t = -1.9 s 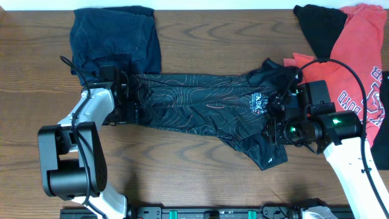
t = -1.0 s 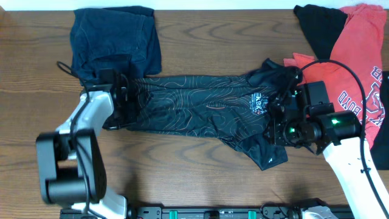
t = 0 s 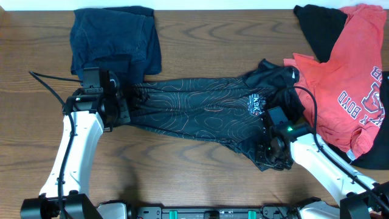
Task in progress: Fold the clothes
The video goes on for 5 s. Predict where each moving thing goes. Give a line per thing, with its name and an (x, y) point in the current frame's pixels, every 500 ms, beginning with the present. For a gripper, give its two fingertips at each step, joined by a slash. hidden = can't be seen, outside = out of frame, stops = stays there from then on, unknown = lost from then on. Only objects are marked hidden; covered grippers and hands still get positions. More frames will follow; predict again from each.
black patterned jersey: (218, 111) (218, 111) (218, 113) (218, 116) (217, 119) (217, 119) (217, 119) (217, 119) (217, 119) (217, 119) (211, 118)
robot's left gripper: (118, 117)/(119, 117) (118, 117)/(119, 117) (118, 120)/(119, 120) (112, 123)/(112, 123) (113, 113)/(114, 113) (118, 108)/(123, 107) (107, 108)/(135, 102) (111, 116)/(137, 115) (107, 124)/(133, 122) (126, 120)/(127, 120) (109, 106)/(109, 106)
robot's right gripper: (258, 162)/(266, 164) (256, 165)/(262, 167) (267, 169)/(267, 169) (284, 155)/(284, 155) (278, 117)/(278, 117) (272, 105)/(280, 106) (260, 103)/(285, 104) (262, 96)/(290, 97) (262, 97)/(290, 96) (263, 97)/(289, 96) (261, 102)/(282, 101)

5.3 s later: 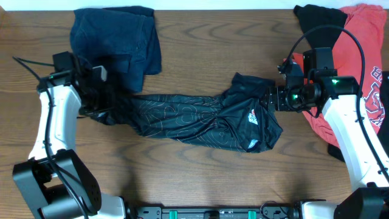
black patterned jersey: (202, 117) (210, 117) (218, 118) (223, 118) (229, 118) (230, 119) (230, 119) (230, 119) (227, 119) (252, 118) (245, 116)
robot's left gripper: (115, 104)/(116, 104) (159, 105)/(159, 105) (181, 107)/(181, 107) (195, 111)/(196, 112) (211, 115)/(212, 115) (204, 112)/(228, 122) (161, 79)/(190, 83) (144, 84)/(173, 86) (135, 83)/(165, 85) (110, 83)/(141, 81) (106, 84)/(137, 81)
robot's right gripper: (261, 102)/(281, 101) (260, 102)/(281, 101) (260, 102)/(281, 101) (260, 102)/(281, 101) (260, 102)/(281, 101) (263, 101)/(284, 101) (257, 108)/(282, 110) (254, 113)/(279, 115) (261, 115)/(261, 116) (299, 111)/(299, 111) (259, 104)/(259, 104)

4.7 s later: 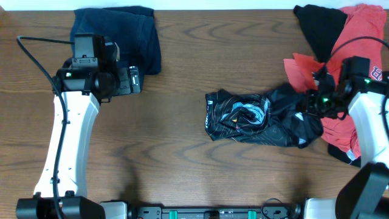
black patterned jersey: (265, 118) (232, 114) (203, 113) (185, 112) (204, 102) (256, 94) (245, 93) (218, 94) (217, 92) stops
robot's right gripper: (297, 107)/(297, 107) (234, 99)/(234, 99) (199, 105)/(199, 105) (187, 88)/(187, 88) (221, 73)/(221, 73) (287, 72)/(287, 72) (244, 67)/(244, 67) (200, 98)/(223, 89) (211, 76)/(235, 68) (214, 90)/(227, 85) (218, 91)/(231, 86)

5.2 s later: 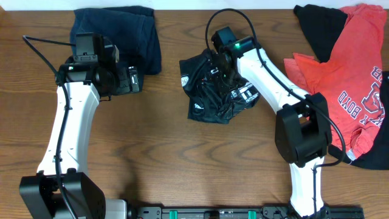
black patterned jersey: (216, 90) (216, 90) (214, 91) (215, 93) (218, 94) (218, 94) (218, 94) (219, 93) (222, 90) (225, 88) (205, 73)
robot's left gripper: (108, 87)/(137, 82) (107, 87)/(137, 82) (107, 87)/(137, 82) (108, 87)/(137, 82) (130, 94)/(157, 90) (172, 99)/(199, 93) (183, 95)/(207, 87) (195, 95)/(220, 87) (200, 101)/(224, 94) (217, 91)/(219, 90) (199, 63)/(200, 63)
robot's right gripper: (221, 91)/(230, 88) (225, 95)/(225, 95) (213, 116)/(213, 116) (200, 131)/(219, 121) (242, 80)/(270, 78) (255, 74)/(283, 76) (263, 74)/(291, 76) (278, 74)/(306, 79) (279, 75)/(308, 80) stops

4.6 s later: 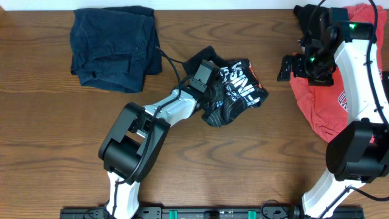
black patterned jersey: (226, 87) (200, 70) (174, 53) (150, 41) (129, 38) (125, 39) (124, 42) stops
robot's left gripper: (217, 91)/(218, 90) (190, 54)/(192, 54) (168, 39)/(169, 39) (123, 7)/(124, 7) (111, 35)/(112, 34) (110, 61)/(129, 47) (84, 47)/(113, 36) (71, 72)/(102, 59) stops
robot's right gripper: (279, 79)/(308, 83) (279, 78)/(308, 83) (274, 95)/(301, 100) (265, 103)/(291, 108) (252, 106)/(278, 108) (251, 103)/(276, 105) (250, 101)/(275, 102) (258, 87)/(287, 81) (264, 107)/(297, 98) (289, 91)/(330, 82) (284, 113)/(321, 107)

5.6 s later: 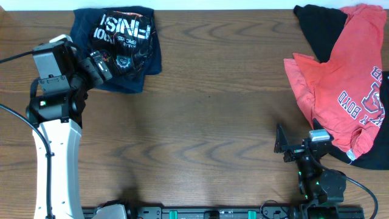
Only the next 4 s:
robot's left gripper: (71, 73)/(102, 60) (71, 73)/(102, 60) (69, 74)/(101, 61) (88, 96)/(125, 93) (116, 118)/(148, 122) (119, 122)/(150, 126) stops

